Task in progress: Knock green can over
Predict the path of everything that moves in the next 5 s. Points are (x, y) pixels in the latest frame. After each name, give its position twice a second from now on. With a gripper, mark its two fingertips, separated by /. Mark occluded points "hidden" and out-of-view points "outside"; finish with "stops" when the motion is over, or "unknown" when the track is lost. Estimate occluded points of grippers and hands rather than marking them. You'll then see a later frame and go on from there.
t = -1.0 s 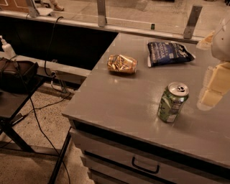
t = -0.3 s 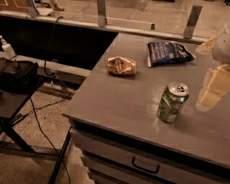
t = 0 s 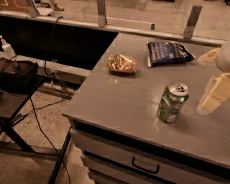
green can: (172, 102) (172, 102) (172, 102) (172, 102) (172, 102) (172, 102) (172, 102) (172, 102) (172, 101) (171, 99) (170, 90)
robot gripper: (201, 111)/(199, 60) (200, 119)/(203, 70) (195, 124)/(206, 74) (194, 128)/(208, 76) (177, 125)/(194, 73) (174, 124)/(192, 71) (170, 122)/(192, 69) (164, 112)/(176, 79) (161, 106)/(171, 83) (161, 104)/(170, 81) (158, 98)/(166, 73)

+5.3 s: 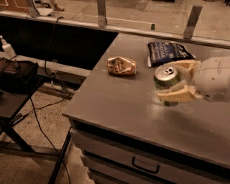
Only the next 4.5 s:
green can: (169, 85) (167, 78) (169, 77) (173, 85) (172, 90) (168, 92) (165, 93) (163, 93) (161, 95) (161, 94)
robot gripper: (157, 94)/(164, 67) (155, 88)/(162, 60) (156, 87)/(161, 60) (161, 95)/(165, 69) (159, 100)/(163, 74) (157, 104)/(160, 75) (159, 109)/(160, 70) (160, 114)/(161, 65) (161, 115)/(162, 63) (176, 111)/(176, 62)

